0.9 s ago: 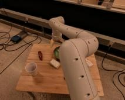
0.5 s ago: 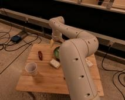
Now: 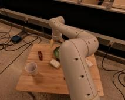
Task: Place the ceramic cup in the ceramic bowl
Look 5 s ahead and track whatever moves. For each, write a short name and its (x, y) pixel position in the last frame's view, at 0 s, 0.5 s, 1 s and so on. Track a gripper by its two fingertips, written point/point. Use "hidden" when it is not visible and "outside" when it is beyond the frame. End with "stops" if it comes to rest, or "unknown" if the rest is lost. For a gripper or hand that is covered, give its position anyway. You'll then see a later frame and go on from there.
robot's right gripper: (52, 49)/(62, 45) (52, 49)/(62, 45) (52, 49)/(62, 45) (50, 49)/(60, 44) (42, 53)/(52, 46) (37, 61)/(47, 52) (33, 66)/(43, 57) (32, 68)/(42, 58) (33, 70)/(42, 60) (33, 71)/(38, 64) (35, 67)/(36, 66)

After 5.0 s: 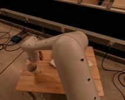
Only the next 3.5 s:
translucent white cup: (33, 68) (37, 59) (45, 53) (53, 47) (56, 48) (59, 49) (59, 50) (60, 50)
robot's right gripper: (35, 67)/(36, 66) (40, 58)/(41, 58) (49, 49)/(49, 49) (56, 46)/(57, 46) (62, 46)/(63, 46) (62, 49)/(62, 49) (60, 50)/(65, 50) (59, 50)/(69, 50)

